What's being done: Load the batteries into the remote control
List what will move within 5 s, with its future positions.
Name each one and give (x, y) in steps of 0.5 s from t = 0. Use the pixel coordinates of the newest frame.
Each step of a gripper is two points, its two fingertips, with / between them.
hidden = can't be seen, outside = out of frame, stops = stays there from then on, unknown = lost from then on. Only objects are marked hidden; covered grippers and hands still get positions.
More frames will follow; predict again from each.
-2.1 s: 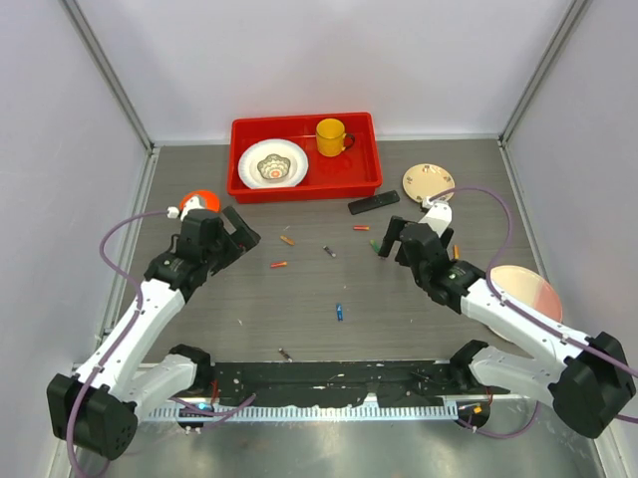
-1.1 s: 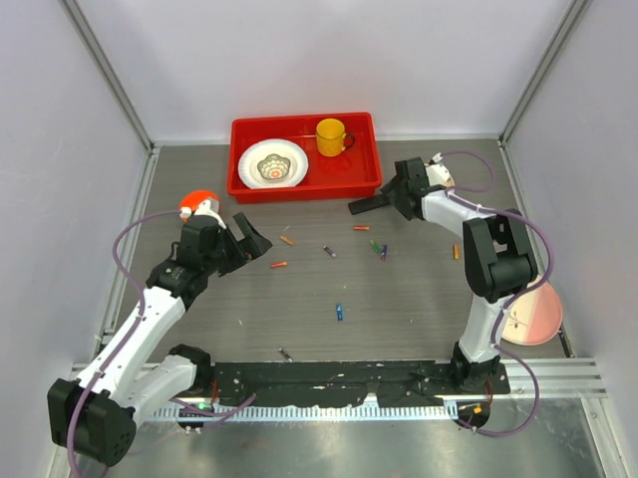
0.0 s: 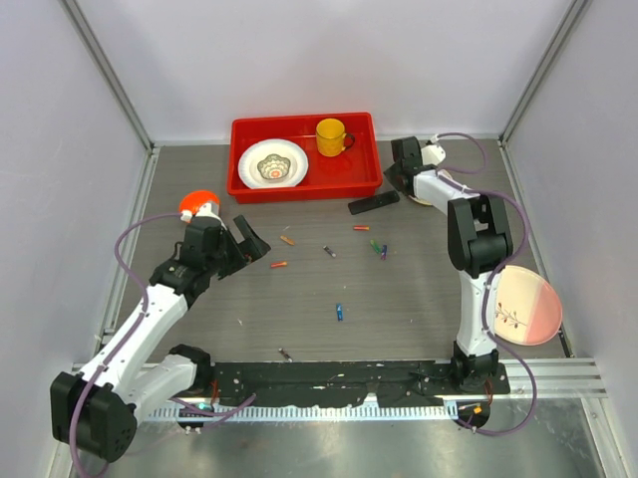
black remote control: (374, 202) (374, 203) (370, 210) (355, 224) (341, 232) (342, 232) (342, 233) (341, 243) (339, 268) (339, 278) (339, 279)
black battery cover: (386, 199) (386, 200) (381, 212) (362, 236) (343, 245) (344, 245) (347, 246) (349, 247) hidden hidden hidden
green battery: (375, 246) (375, 246) (374, 247) (373, 252) (372, 264) (374, 273) (375, 281) (376, 286) stops
red-orange battery: (361, 228) (361, 228) (359, 229) (346, 235) (317, 248) (305, 256) (303, 258) (303, 258) (303, 258) hidden hidden
black battery: (329, 251) (329, 251) (329, 251) (327, 253) (321, 259) (308, 268) (300, 274) (296, 278) stops
robot's left gripper: (240, 262)/(267, 247) (241, 265)/(268, 248) (243, 266)/(269, 250) (245, 270)/(270, 254) (246, 273)/(271, 257) (246, 273)/(271, 257) (246, 273)/(270, 257) (244, 271)/(269, 256) (242, 269)/(267, 255) (243, 270)/(268, 257) (251, 274)/(276, 262)
robot's right gripper: (392, 175)/(396, 180) (389, 183)/(392, 186) (379, 200)/(382, 203) (359, 228)/(362, 230) (349, 236)/(370, 239) (330, 236)/(355, 233) (341, 238)/(353, 235) (335, 248)/(346, 239) (342, 276)/(344, 261) (340, 291)/(339, 276) (348, 287)/(346, 273)

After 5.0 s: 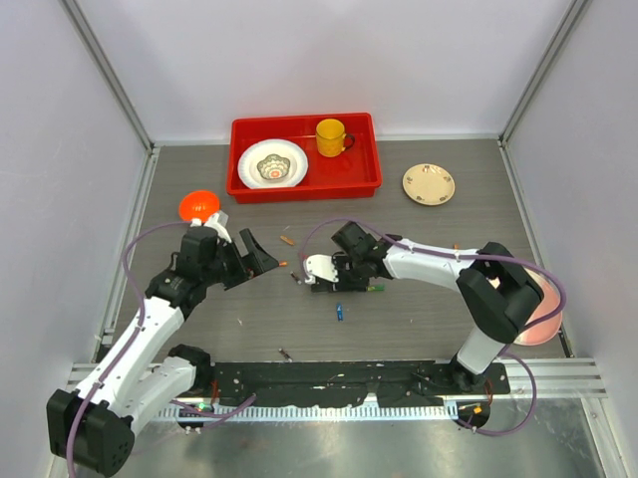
black remote control: (339, 279) (339, 279) (339, 279) (339, 279) (339, 279) (339, 279) (339, 276) (339, 272) (336, 259) (330, 237) (321, 243)
black battery cover: hidden hidden (354, 277) (354, 277) (354, 277) (354, 277) (354, 275) (354, 270) (344, 263) (323, 255) (324, 262)
robot's left gripper: (252, 274)/(276, 262) (252, 273)/(279, 262) (299, 256)/(332, 266) (316, 254)/(332, 284) (328, 255)/(335, 283) (331, 261)/(337, 287) (337, 263)/(342, 287) (340, 268)/(343, 279) (341, 248)/(346, 260) (328, 234)/(338, 241) (319, 245)/(322, 244)
robot's right gripper: (348, 287)/(346, 273) (337, 279)/(341, 245) (348, 215)/(384, 202) (375, 225)/(408, 221) (380, 242)/(412, 237) (378, 244)/(411, 240) (382, 246)/(415, 241) (385, 246)/(419, 242) (389, 242)/(423, 240) (378, 248)/(409, 245) (345, 276)/(362, 269)

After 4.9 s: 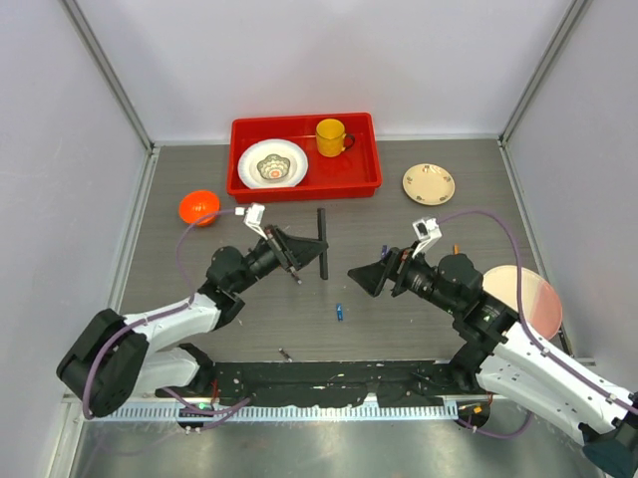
black remote control: (322, 243) (320, 243) (320, 247) (322, 250) (326, 255) (342, 246) (349, 254) (348, 255) (350, 256) (326, 255) (306, 250)
black battery cover: (324, 262) (324, 262) (323, 266) (326, 269) (330, 273) (348, 263) (355, 270) (354, 271) (356, 272) (336, 271) (318, 265)
robot's left gripper: (321, 241)/(325, 242) (321, 242)/(322, 240) (321, 246)/(322, 244) (323, 249)/(324, 247) (323, 250)/(324, 247) (316, 226)/(329, 226) (327, 247)/(350, 245) (342, 243)/(357, 242) (355, 243)/(357, 242) (327, 241)/(330, 241) (307, 235)/(310, 235)
robot's right gripper: (350, 271)/(370, 265) (332, 276)/(345, 271) (323, 274)/(335, 270) (317, 271)/(324, 268) (321, 277)/(325, 275) (343, 273)/(354, 266) (348, 276)/(361, 269) (346, 277)/(359, 270) (348, 278)/(361, 270) (341, 276)/(364, 270) (322, 263)/(338, 269)

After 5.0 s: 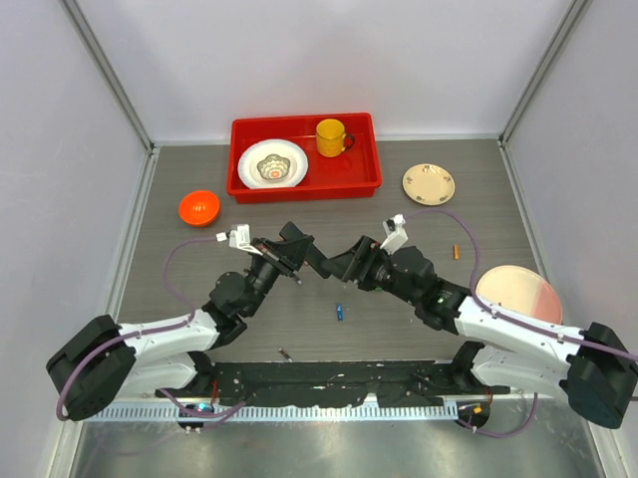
black remote control: (306, 250) (302, 250) (298, 245) (300, 247) (304, 252) (312, 257) (317, 263) (317, 263) (314, 261) (304, 253) (302, 264)
black battery cover: (318, 265) (315, 264) (313, 259) (315, 261) (318, 266) (325, 273) (328, 280) (329, 280) (331, 280) (360, 269) (398, 275)
robot's left gripper: (308, 235)/(310, 235) (304, 235)/(306, 235) (299, 230)/(301, 230) (301, 232)/(303, 232) (302, 236)/(304, 235) (314, 242)/(315, 241) (319, 249)/(321, 248) (319, 249)/(321, 247) (318, 247)/(319, 246) (308, 241)/(310, 239) (306, 250)/(308, 250)
robot's right gripper: (323, 263)/(339, 269) (312, 257)/(323, 265) (315, 254)/(321, 258) (313, 257)/(326, 264) (321, 257)/(343, 253) (322, 278)/(348, 261) (322, 286)/(345, 268) (325, 285)/(339, 274) (327, 284)/(339, 275) (347, 273)/(361, 265) (394, 277)/(408, 274)

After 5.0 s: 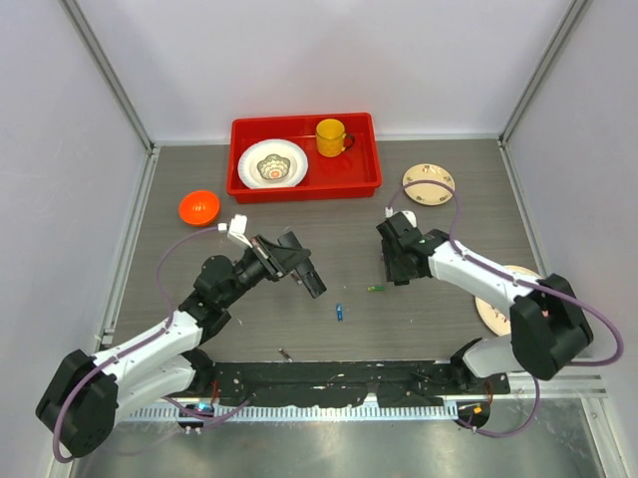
black remote control: (302, 264) (303, 278) (300, 278) (293, 286) (282, 285) (286, 290) (287, 292) (286, 292) (284, 292) (283, 296) (282, 298)
robot's left gripper: (306, 251)/(308, 250) (308, 263)/(309, 262) (307, 262)/(307, 262) (298, 271)/(298, 271) (285, 269)/(286, 269) (293, 275)/(294, 276) (293, 276)/(293, 277) (292, 276)/(293, 277) (291, 276)/(292, 277) (290, 280)/(291, 281) (289, 282)/(289, 283)
robot's right gripper: (394, 277)/(408, 275) (395, 286)/(410, 283) (388, 281)/(413, 277) (341, 292)/(358, 286) (331, 304)/(344, 299) (337, 311)/(349, 306) (336, 310)/(347, 305) (340, 310)/(345, 308) (342, 299)/(343, 299) (342, 281)/(342, 280) (338, 292)/(338, 291)

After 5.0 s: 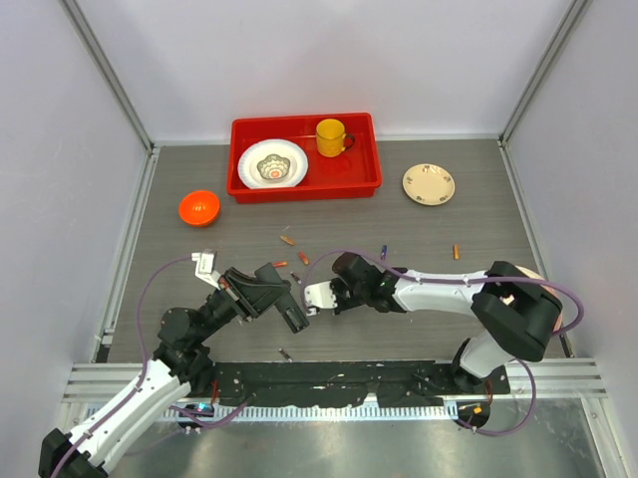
robot's right gripper: (339, 292)/(338, 291) (336, 299)/(332, 276) (329, 266)/(339, 249) (323, 281)/(352, 273) (328, 292)/(356, 285) (330, 294)/(352, 289) (335, 295)/(351, 290) (345, 291)/(349, 275) (346, 302)/(342, 286) (345, 306)/(342, 290) (342, 308)/(341, 279)

